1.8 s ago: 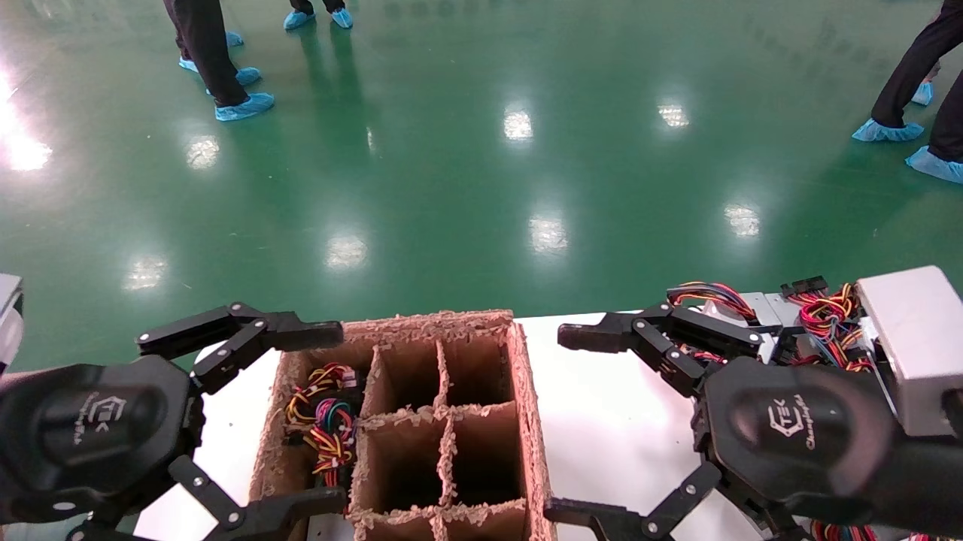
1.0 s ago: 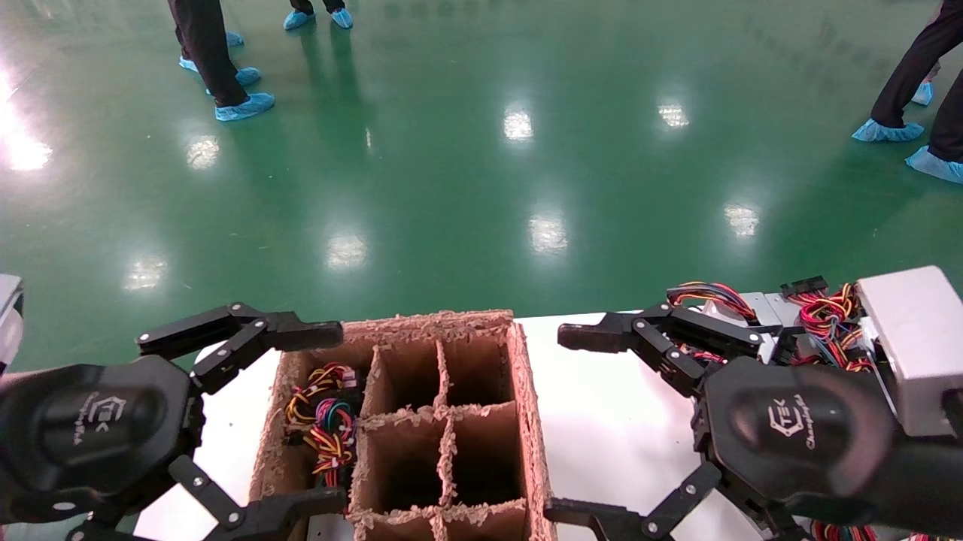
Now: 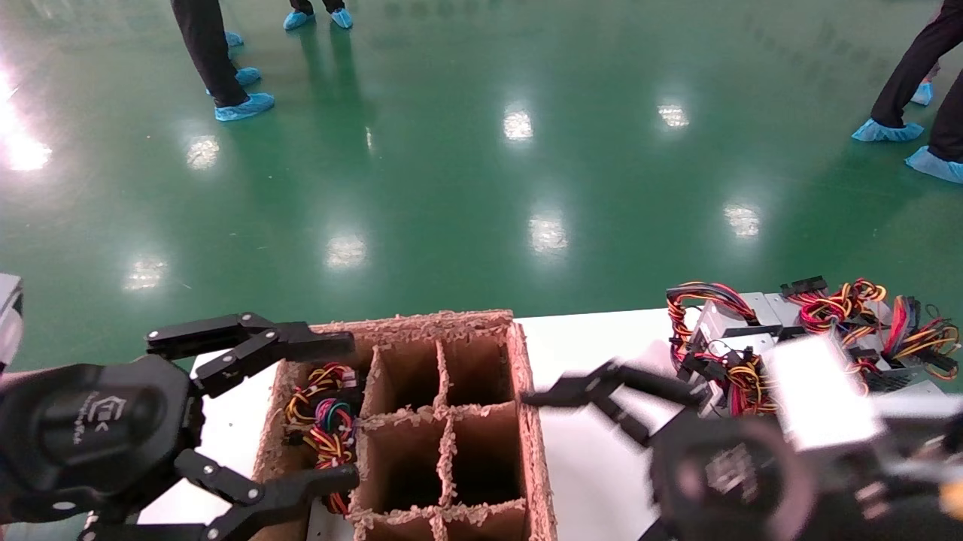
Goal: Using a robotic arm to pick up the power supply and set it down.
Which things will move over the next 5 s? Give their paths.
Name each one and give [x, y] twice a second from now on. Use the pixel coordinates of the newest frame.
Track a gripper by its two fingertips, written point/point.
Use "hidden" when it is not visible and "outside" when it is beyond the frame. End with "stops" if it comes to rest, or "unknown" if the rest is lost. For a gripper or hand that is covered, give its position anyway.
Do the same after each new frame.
grey power supply with colored cables: hidden hidden hidden hidden hidden hidden hidden hidden hidden [406, 462] [570, 367]
robot's left gripper: [349, 485]/[349, 350] [365, 449]/[363, 374] [370, 420]/[369, 399] stops
robot's right gripper: outside/[531, 428] outside outside outside outside outside outside outside outside [471, 416]/[469, 396] [703, 232]/[699, 224]

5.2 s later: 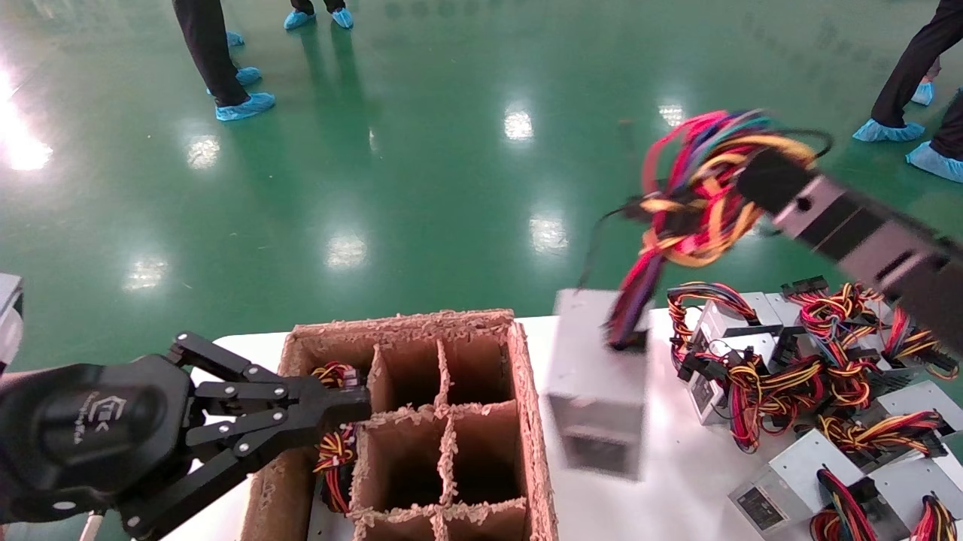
grey power supply with colored cables: [624, 331] [776, 324] [884, 357] hidden hidden hidden hidden hidden hidden hidden hidden
robot's right gripper: [775, 201]/[772, 195] [961, 189]/[961, 186] outside outside outside outside outside outside outside outside outside

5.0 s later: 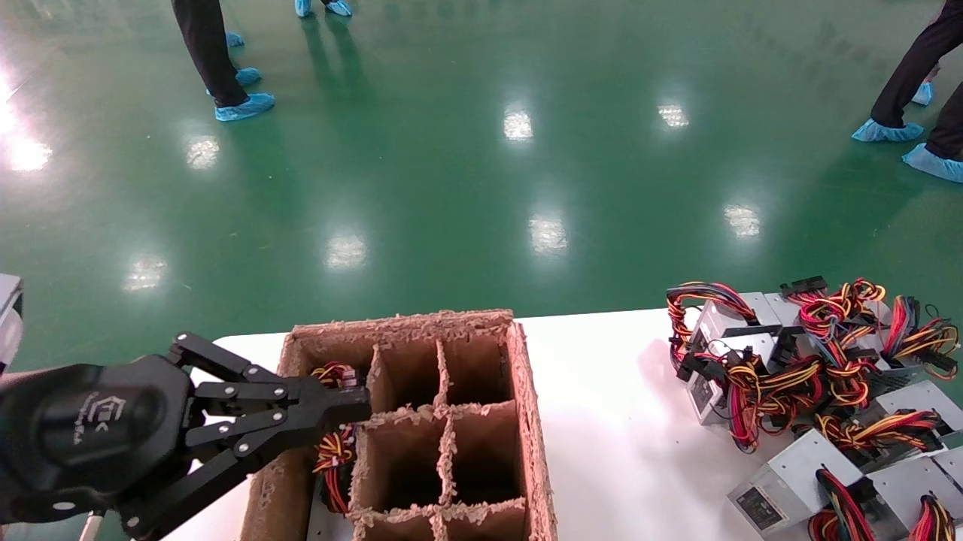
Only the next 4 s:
robot's left gripper: [370, 413]/[370, 405] [370, 413]/[370, 405] [370, 413]/[370, 405] [370, 413]/[370, 405] [370, 413]/[370, 405] [370, 415]/[370, 404] [368, 434]/[367, 386] [356, 472]/[355, 358] [343, 495]/[343, 343]
robot's right gripper: outside outside outside outside [907, 315]/[944, 288] [775, 321]/[801, 268] [662, 379]/[680, 290] [581, 484]/[587, 352] [569, 509]/[573, 369]

